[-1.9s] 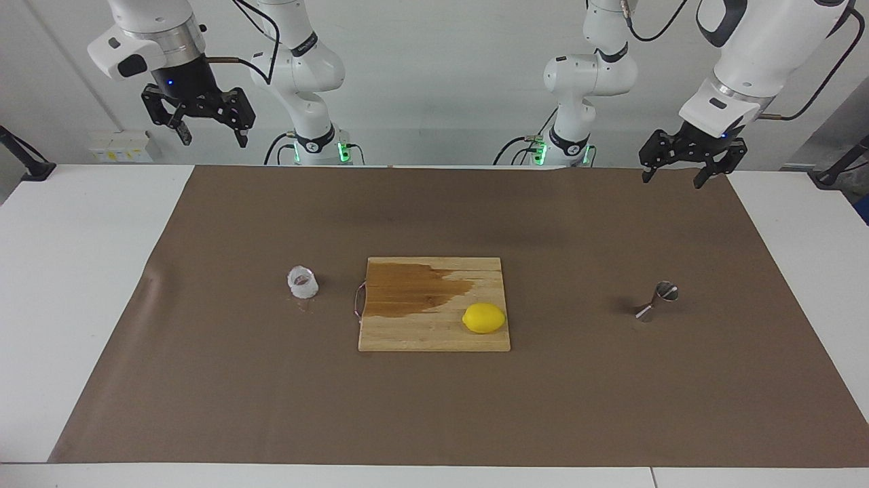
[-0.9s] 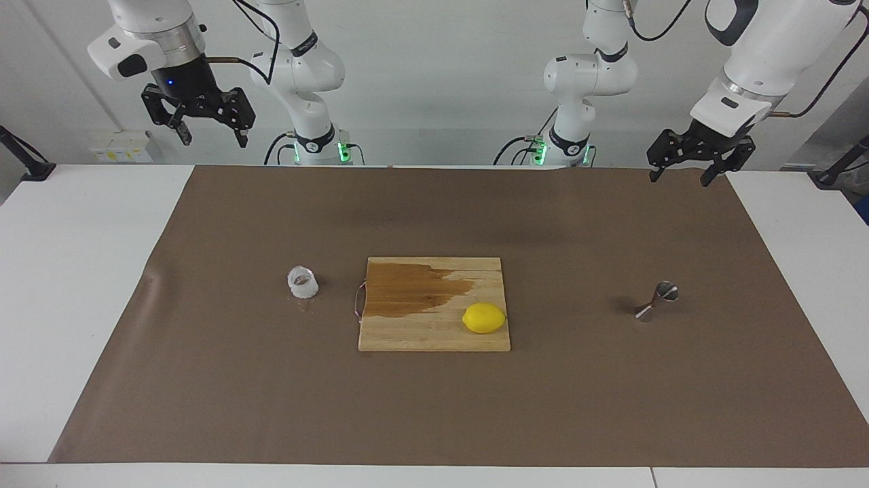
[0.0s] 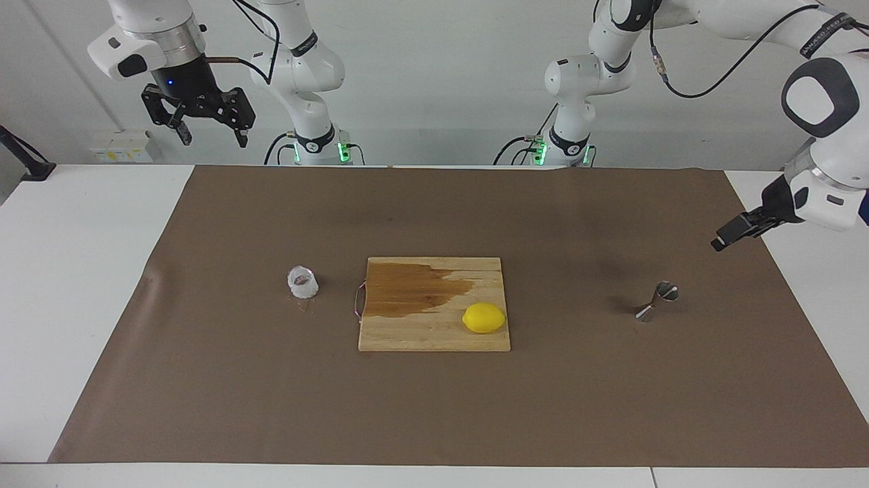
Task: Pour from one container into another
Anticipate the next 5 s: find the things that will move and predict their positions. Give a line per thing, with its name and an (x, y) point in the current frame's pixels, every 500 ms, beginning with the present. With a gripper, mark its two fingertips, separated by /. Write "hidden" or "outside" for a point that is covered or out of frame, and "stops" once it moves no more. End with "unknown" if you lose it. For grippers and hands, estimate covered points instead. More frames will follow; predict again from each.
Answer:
robot's left gripper: (721, 244)/(755, 232) (750, 274)/(770, 253) (758, 302)/(762, 276) (751, 312)/(743, 280) (733, 307)/(720, 274) (721, 315)/(704, 283) (707, 317)/(686, 286) (692, 314)/(669, 283) (685, 320)/(660, 288) (678, 322)/(652, 291) (666, 322)/(641, 291)

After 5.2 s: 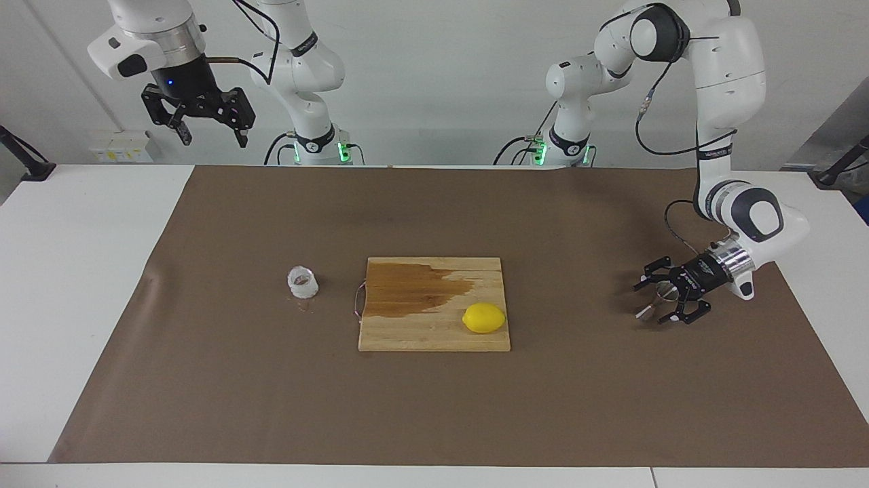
metal jigger: (657, 300) (657, 300) (656, 297) (634, 291) (589, 280) (543, 271) (499, 266) (454, 263) (448, 270) (444, 273) (440, 274)
robot's left gripper: (663, 323)/(639, 292) (651, 315)/(641, 303) (648, 311)/(646, 308) (627, 306)/(625, 303) (575, 292)/(574, 289) (525, 285)/(523, 282) (480, 276)/(478, 272) (439, 276)/(437, 273) (433, 284)/(431, 281) (429, 286)/(427, 283) (427, 288)/(426, 285)

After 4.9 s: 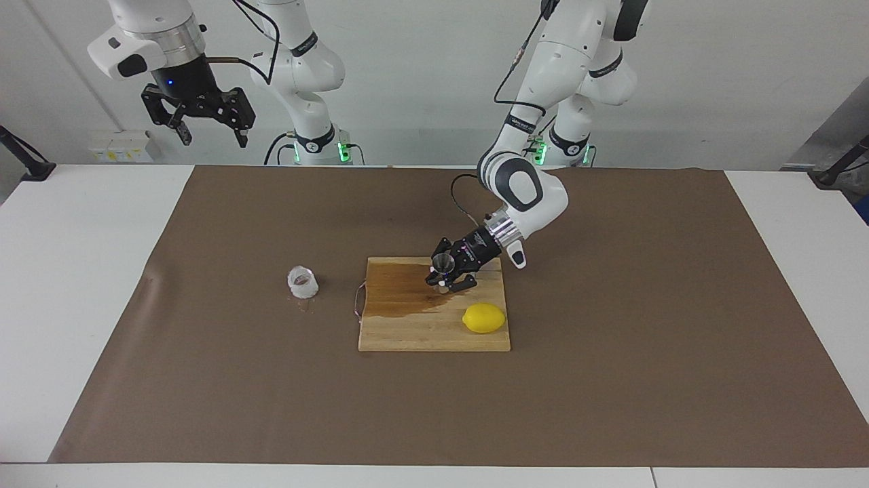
robot's left gripper: (428, 288)/(426, 285) (425, 290)/(423, 287) (424, 292)/(420, 285) (430, 297)/(418, 278) (436, 299)/(421, 271) (439, 292)/(433, 266) (456, 273)/(460, 252) (499, 265)/(516, 249) (531, 251)/(560, 238) (576, 237)/(616, 234) (642, 225)/(687, 227)
robot's right gripper: (190, 140)/(242, 143) (190, 140)/(242, 143) (191, 139)/(243, 142) (191, 139)/(243, 142) (191, 139)/(243, 142) (191, 139)/(243, 142) (192, 138)/(244, 140) (186, 130)/(239, 127) (190, 187)/(237, 166) (216, 247)/(245, 213) (261, 285)/(275, 249)

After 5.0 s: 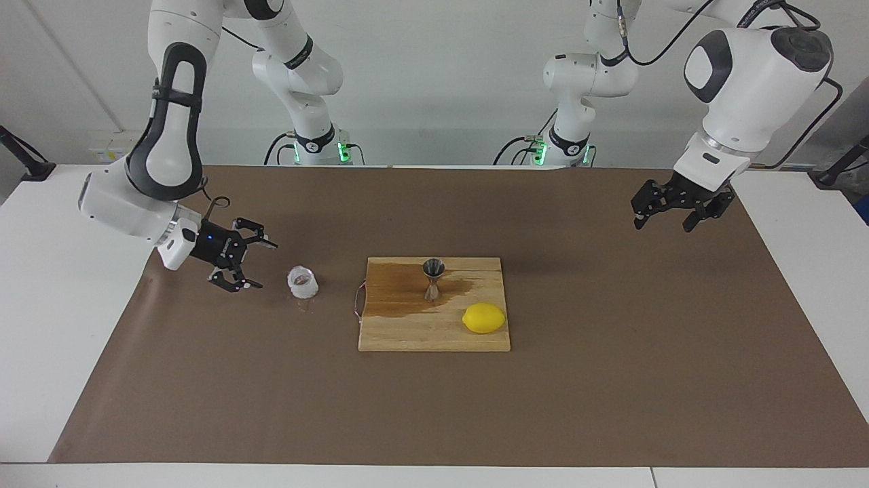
small translucent white cup: (303, 282) (303, 282) (303, 282) (305, 280) (308, 278) (342, 270) (384, 259) (406, 255) (407, 255) (417, 254) (421, 256)
robot's left gripper: (642, 225)/(688, 227) (649, 199)/(697, 201) (641, 190)/(689, 193) (646, 191)/(694, 193) stops
robot's right gripper: (262, 285)/(275, 249) (290, 298)/(297, 264) (306, 296)/(310, 263) (314, 295)/(316, 275) (322, 290)/(323, 275) (348, 288)/(350, 274) (408, 274)/(411, 263) (414, 272)/(416, 262) (411, 273)/(412, 262) (418, 276)/(418, 266) (419, 278)/(419, 269)

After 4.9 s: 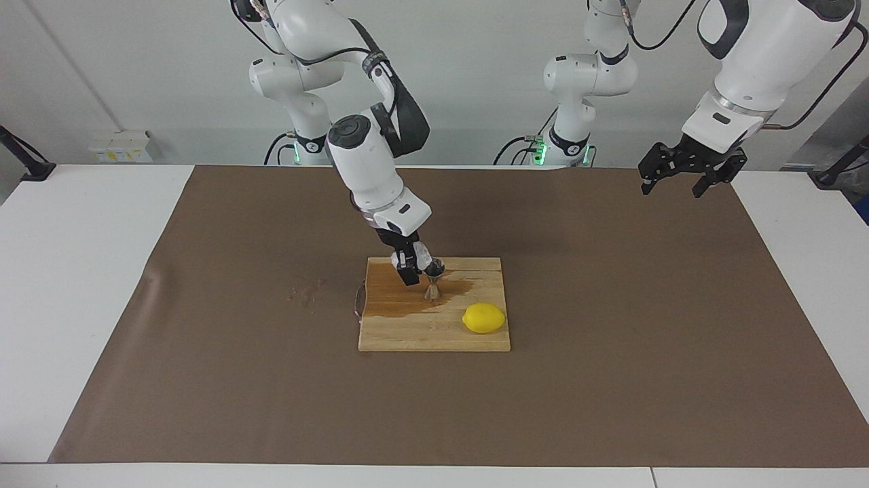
small translucent white cup: (421, 256) (420, 256) (422, 256) (415, 257) (393, 260) (358, 265) (325, 266) (305, 276) (298, 279) stops
robot's right gripper: (419, 278)/(419, 269) (419, 279)/(418, 270) (422, 277)/(423, 269) (419, 278)/(419, 270) (406, 278)/(406, 269) (371, 283)/(371, 274) (342, 279)/(343, 270) (321, 292)/(322, 283) (315, 292)/(316, 284) stops

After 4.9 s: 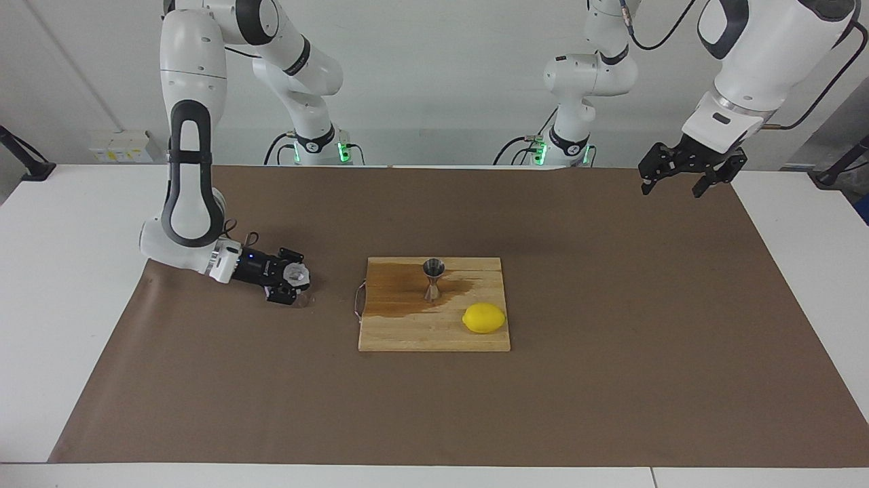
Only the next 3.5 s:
robot's right gripper: (314, 289)/(315, 281) (305, 298)/(310, 270) (284, 293)/(290, 263) (246, 276)/(259, 241) (245, 282)/(271, 250) (228, 266)/(266, 246) (246, 235)/(289, 236) (223, 168)/(270, 174)

